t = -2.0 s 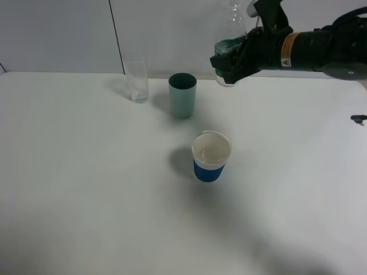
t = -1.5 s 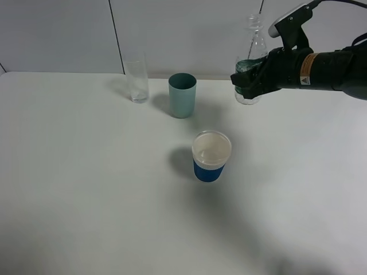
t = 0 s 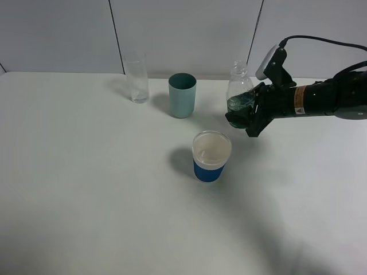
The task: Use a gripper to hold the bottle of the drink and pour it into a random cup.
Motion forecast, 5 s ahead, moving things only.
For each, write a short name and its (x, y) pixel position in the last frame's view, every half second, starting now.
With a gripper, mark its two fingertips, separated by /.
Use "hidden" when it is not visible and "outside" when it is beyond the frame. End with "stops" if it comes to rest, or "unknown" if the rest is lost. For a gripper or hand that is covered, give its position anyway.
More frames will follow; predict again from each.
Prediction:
clear plastic bottle with green label: (240, 97) (241, 104) (242, 106) (241, 105) (238, 104) (236, 107) stops
black gripper: (227, 116)/(230, 101) (228, 122)/(231, 107) (229, 124)/(232, 109) (228, 121)/(232, 106) (223, 118)/(227, 103) (221, 122)/(226, 107) (221, 122)/(226, 107) (219, 123)/(228, 104) (217, 121)/(233, 94) (219, 106)/(237, 77) (229, 80)/(248, 56)

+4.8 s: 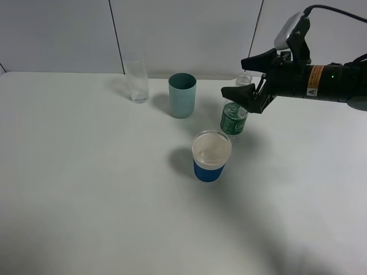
black gripper: (222, 91)/(241, 62) (244, 57)/(261, 42) (275, 26)/(288, 21) (324, 34)/(335, 27) outside outside outside outside outside outside outside

